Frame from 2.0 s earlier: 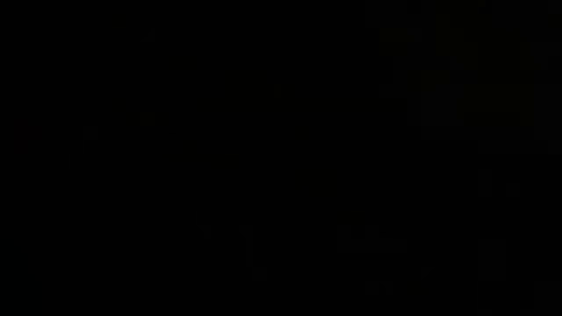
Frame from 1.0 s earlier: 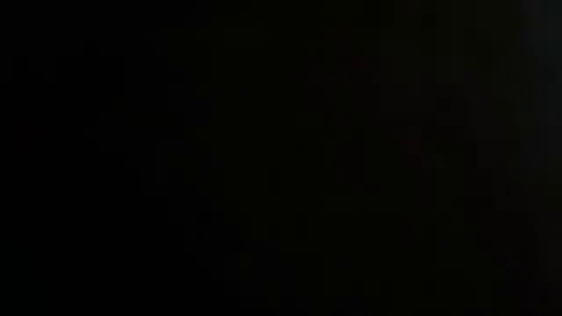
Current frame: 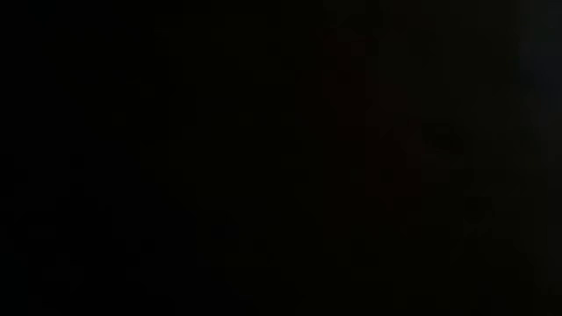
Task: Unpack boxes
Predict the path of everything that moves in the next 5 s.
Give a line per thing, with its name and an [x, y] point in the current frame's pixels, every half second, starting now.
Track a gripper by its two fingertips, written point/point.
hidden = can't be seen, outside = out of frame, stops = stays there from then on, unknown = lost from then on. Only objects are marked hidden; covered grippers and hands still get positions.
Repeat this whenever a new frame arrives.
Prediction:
brown cardboard box: [281, 158] [281, 158] [281, 158] [281, 158] [281, 158] [281, 158] [281, 158] [281, 158] [277, 154] [256, 141] [245, 154]

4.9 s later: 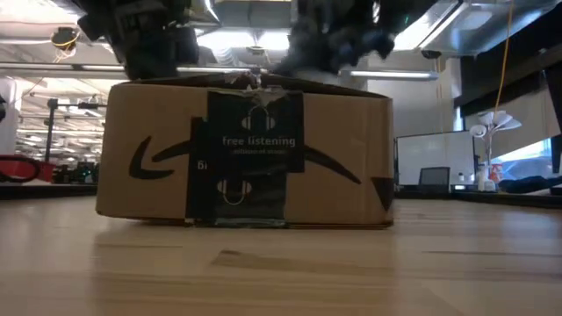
brown cardboard box: [245, 154] [245, 154] [245, 154] [250, 152] [209, 149] [215, 152] [221, 154] [220, 155] [214, 158] [210, 154] [214, 153]
gray utility knife: [321, 84] [362, 37] [416, 16] [423, 67] [411, 125] [371, 148] [351, 101] [347, 85] [334, 101] [355, 87] [384, 94]
left gripper: [158, 110]/[171, 110] [183, 110]/[198, 110] [180, 128]/[195, 128] [154, 141]/[167, 141] [123, 146]/[137, 146] [130, 136]/[144, 136] [148, 120]/[160, 120] [152, 131]/[165, 131] [145, 148]/[157, 148] [137, 145]/[150, 145] [134, 142]/[146, 142]
right gripper: [274, 77]/[290, 83] [313, 40]/[320, 58] [364, 25]/[369, 42] [374, 99]/[378, 100] [372, 155]/[377, 148] [347, 167]/[353, 162] [327, 118]/[336, 113] [318, 106]/[326, 100] [302, 125]/[311, 119] [322, 115]/[330, 108] [349, 131]/[355, 124]

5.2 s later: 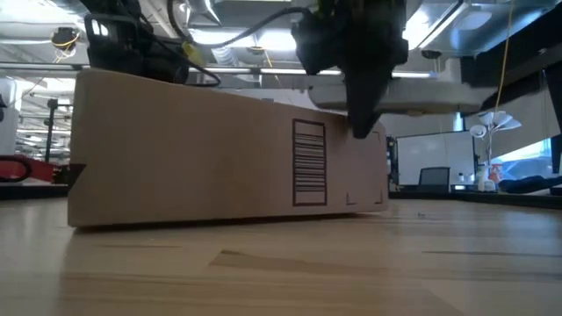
brown cardboard box: [215, 153] [187, 154] [155, 153] [155, 153] [158, 153] [161, 154] [161, 154] [161, 154] [174, 156] [198, 158] [190, 159]
gray utility knife: [395, 97] [369, 130] [328, 139] [336, 129] [321, 133] [317, 94] [325, 48] [327, 53] [334, 86] [358, 127] [363, 121]
left gripper: [133, 141]/[145, 141] [111, 140]/[125, 140] [133, 120]/[148, 120] [92, 127]/[106, 127] [117, 121]/[132, 121] [152, 111]/[165, 111] [164, 110]/[176, 110] [166, 122]/[178, 122] [153, 139]/[165, 139] [132, 142]/[144, 142] [110, 127]/[122, 127]
right gripper: [359, 138]/[364, 130] [341, 157]/[347, 151] [302, 154]/[310, 151] [309, 149]/[316, 144] [296, 149]/[304, 144] [289, 105]/[300, 103] [280, 53]/[295, 57] [265, 59]/[283, 64] [282, 106]/[297, 102] [322, 153]/[331, 147] [332, 143]/[339, 137]

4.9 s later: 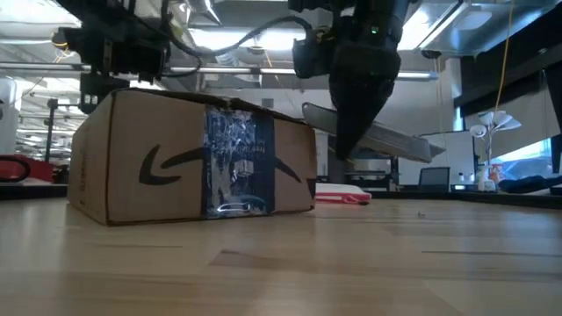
brown cardboard box: [191, 159] [189, 159] [189, 159] [186, 160] [186, 159] [171, 160] [148, 162] stops
gray utility knife: [370, 135] [336, 63] [349, 76] [360, 70] [356, 91] [355, 137] [367, 150] hidden [228, 54] [225, 68] [206, 59]
left gripper: [104, 133]/[117, 133] [133, 101]/[143, 101] [116, 121]/[126, 121] [122, 122]/[132, 122] [93, 133]/[104, 133] [69, 136]/[80, 136] [77, 113]/[89, 112] [139, 82]/[152, 79] [157, 97]/[168, 94] [158, 103]/[169, 100] [154, 110]/[166, 108]
right gripper: [341, 160]/[347, 154] [296, 74]/[308, 70] [305, 93]/[317, 88] [309, 90]/[324, 85] [308, 109]/[322, 105] [317, 153]/[328, 148] [334, 168]/[342, 162] outside [214, 28]/[221, 37] [207, 42]/[215, 50] [186, 28]/[195, 37]

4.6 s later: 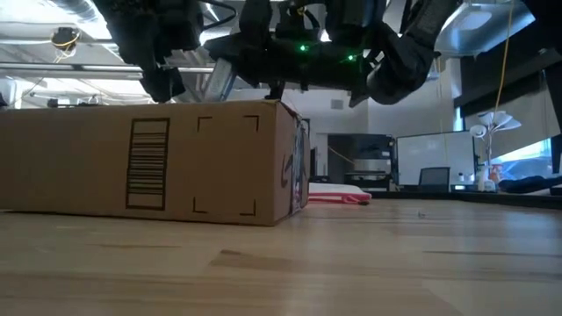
brown cardboard box: [148, 162] [148, 162] [149, 163] [158, 163] [172, 164] [156, 163] [142, 163] [140, 164] [161, 165] [166, 166] [156, 166]
gray utility knife: [224, 72] [202, 55] [204, 65] [206, 70] [209, 75] [207, 76] [221, 78] [245, 78] [273, 83] [290, 76] [306, 67]
left gripper: [158, 103]/[169, 100] [153, 112]/[165, 110] [146, 117]/[158, 115] [147, 121]/[160, 119] [146, 126]/[162, 124] [124, 126]/[141, 124] [109, 130]/[126, 129] [113, 134]/[131, 133] [127, 134]/[145, 134] stops
right gripper: [205, 46]/[213, 54] [182, 24]/[191, 33] [183, 38]/[192, 47] [185, 45]/[194, 53] [188, 60]/[198, 66] [185, 61]/[195, 67] [196, 66]/[206, 71] [216, 73]/[226, 77] [244, 82]/[253, 86] [262, 74]/[271, 78] [279, 64]/[289, 68]

